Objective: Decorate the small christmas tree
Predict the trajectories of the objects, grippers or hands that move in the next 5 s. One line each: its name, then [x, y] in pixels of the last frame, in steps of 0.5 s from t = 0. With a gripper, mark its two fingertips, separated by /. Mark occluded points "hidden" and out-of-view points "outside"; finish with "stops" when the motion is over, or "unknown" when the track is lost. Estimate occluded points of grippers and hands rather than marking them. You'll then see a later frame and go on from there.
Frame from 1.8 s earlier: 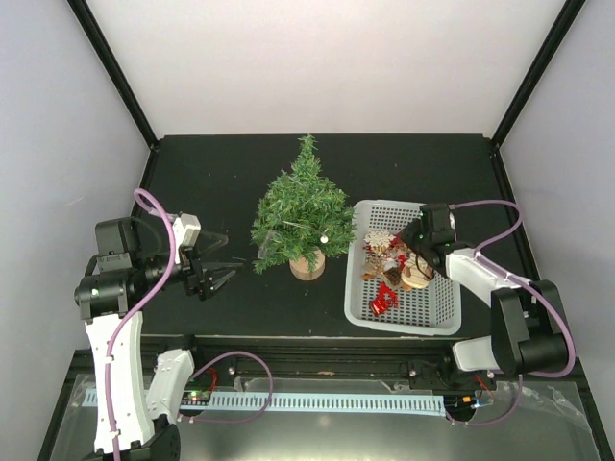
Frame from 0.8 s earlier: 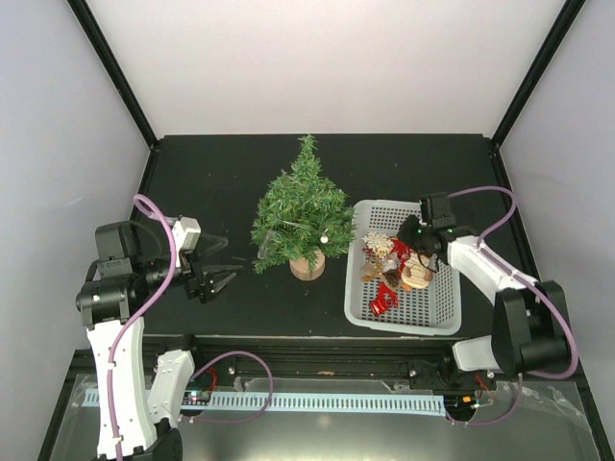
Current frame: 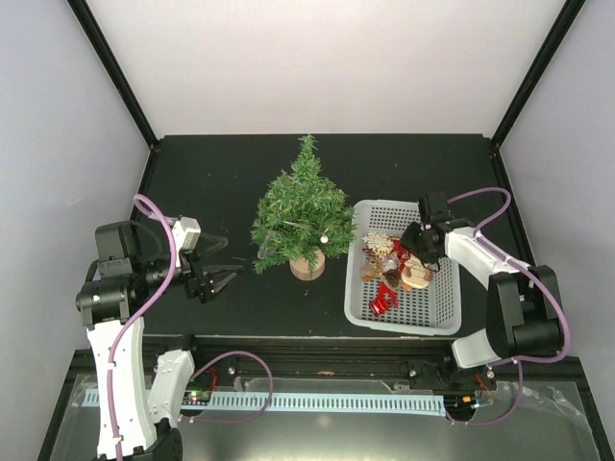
red star tree topper: [401, 249] [400, 249] [400, 249] [399, 248] [397, 248] [392, 246] [387, 244] stops
gold Merry Christmas lettering ornament: [404, 251] [404, 251] [404, 251] [404, 251] [402, 250] [399, 249] [396, 248] stops
white snowflake ornament: [379, 243] [378, 243] [378, 243] [378, 243] [376, 242] [372, 241] [367, 242] [363, 243] stops
robot's right gripper: [404, 243]/[415, 250] [400, 246]/[410, 253] [402, 240]/[409, 245] [403, 243]/[410, 249] [399, 241]/[405, 246] [399, 243]/[401, 245] [394, 240]/[396, 242] [386, 236]/[389, 239] [379, 233]/[382, 236] [397, 230]/[404, 235] [394, 230]/[401, 235]

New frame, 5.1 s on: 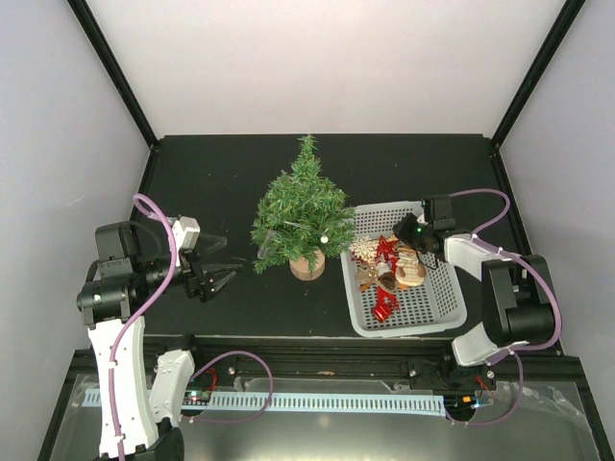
red star tree topper: [385, 249] [385, 249] [385, 248] [384, 245] [389, 240] [400, 235] hidden hidden [425, 234] [425, 237] [406, 252]
gold Merry Christmas lettering ornament: [394, 249] [394, 249] [394, 249] [393, 248] [394, 247] [396, 245] [401, 244] [405, 244] [411, 241] [412, 239] [386, 255]
robot's left gripper: [226, 241]/[241, 268] [225, 239]/[241, 267] [225, 239]/[241, 267] [225, 239]/[241, 267] [225, 240]/[241, 267] [221, 240]/[240, 267] [217, 232]/[237, 261] [217, 233]/[238, 263] [220, 237]/[240, 269] [228, 244]/[243, 280] [240, 245]/[249, 284]
robot's right gripper: [393, 228]/[400, 233] [392, 242]/[400, 247] [388, 247]/[395, 251] [389, 245]/[389, 245] [393, 240]/[393, 240] [406, 235]/[406, 235] [401, 237]/[401, 237] [417, 237]/[417, 237] [433, 239]/[433, 239] [434, 245]/[434, 245] [416, 258]/[416, 258]

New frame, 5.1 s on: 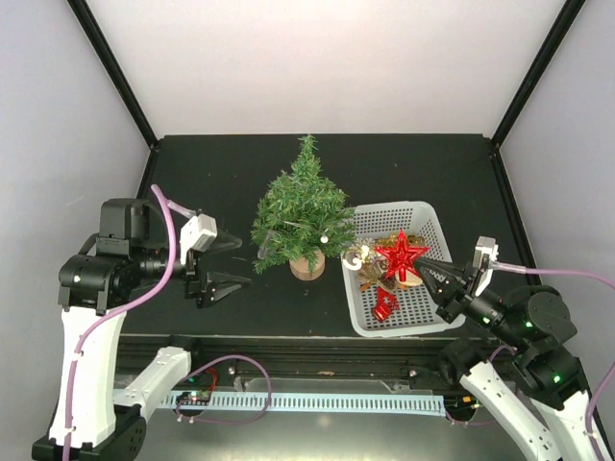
red star tree topper: [401, 256] [378, 262] [340, 264] [299, 268] [286, 270] [277, 271] [273, 272] stops
gold Merry Christmas lettering ornament: [380, 259] [354, 271] [319, 276] [281, 278] [269, 280] [261, 283] [257, 285] stops
robot's left gripper: [241, 243]/[249, 282] [249, 249]/[252, 284] [254, 256]/[255, 280] [256, 264]/[254, 280] [256, 267]/[255, 282] [255, 267]/[255, 279] [254, 274]/[254, 274] stops
robot's right gripper: [414, 261]/[414, 261] [391, 264]/[391, 264] [354, 262]/[354, 262] [311, 266]/[311, 266] [298, 266]/[298, 266] [286, 271]/[286, 271] [283, 271]/[283, 271] [281, 271]/[282, 270] [290, 269]/[296, 261] [295, 282]/[300, 271] [288, 272]/[293, 259]

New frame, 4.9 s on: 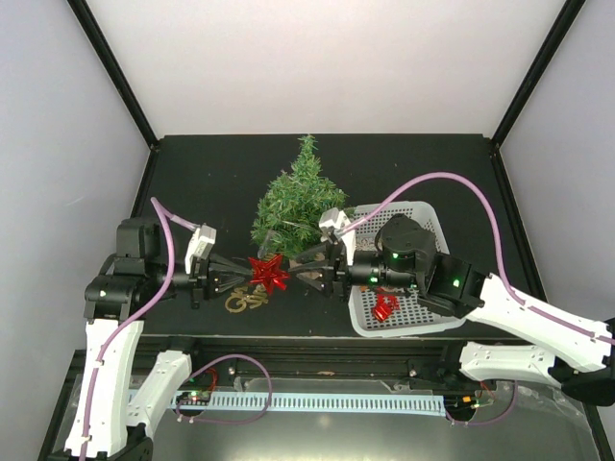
robot's right gripper: [290, 273]/[295, 260] [275, 277]/[279, 264] [274, 273]/[277, 265] [280, 254]/[286, 243] [277, 259]/[282, 248] [276, 263]/[278, 257] [275, 270]/[276, 265] [273, 272]/[274, 267] [273, 271]/[273, 269] [277, 262]/[277, 262] [289, 259]/[289, 259]

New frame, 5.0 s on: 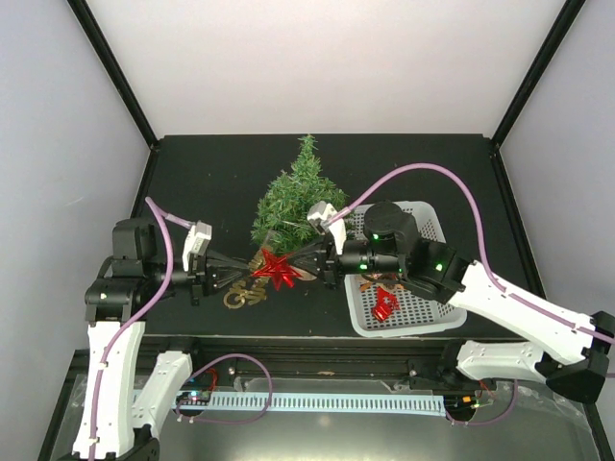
red star tree topper: [276, 268] [297, 235] [307, 168] [323, 119] [312, 107] [309, 106] [309, 108] [309, 109] [311, 109] [310, 111] [311, 121]
robot's right gripper: [289, 259]/[289, 259] [317, 229]/[317, 229] [331, 166]/[331, 166] [340, 123]/[340, 123] [329, 110]/[329, 110] [326, 110]/[326, 110] [327, 113]/[327, 113] [326, 114]/[326, 114] [328, 113]/[328, 113] [327, 116]/[327, 116] [329, 130]/[329, 130]

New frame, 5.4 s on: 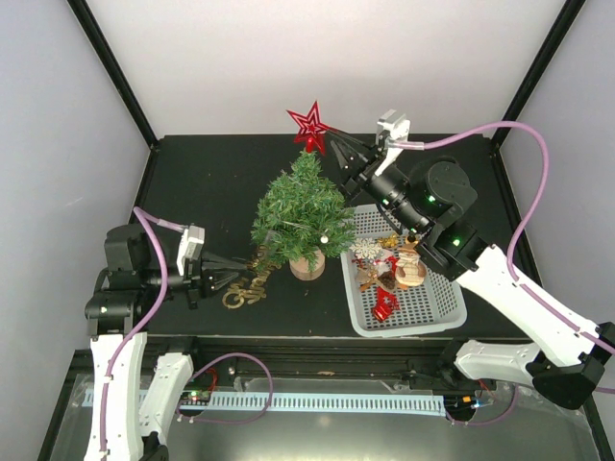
gold Merry Christmas lettering ornament: [251, 278] [251, 278] [250, 278] [248, 276] [249, 281] [249, 287] [250, 291] [250, 289] [256, 283] [263, 278] [264, 279]
robot's left gripper: [245, 269]/[245, 269] [245, 270]/[245, 270] [245, 271]/[245, 271] [244, 267]/[244, 267] [251, 269]/[251, 269] [252, 280]/[252, 280] [252, 280]/[252, 280] [252, 282]/[252, 282] [250, 268]/[251, 304] [214, 239]/[237, 289] [191, 250]/[222, 282]
robot's right gripper: [328, 133]/[328, 133] [322, 133]/[325, 132] [317, 144]/[337, 131] [346, 183]/[368, 166] [311, 263]/[319, 239] [290, 280]/[291, 254] [275, 292]/[276, 268] [266, 287]/[266, 282] [269, 277]/[269, 277] [280, 272]/[280, 272] [275, 267]/[275, 267]

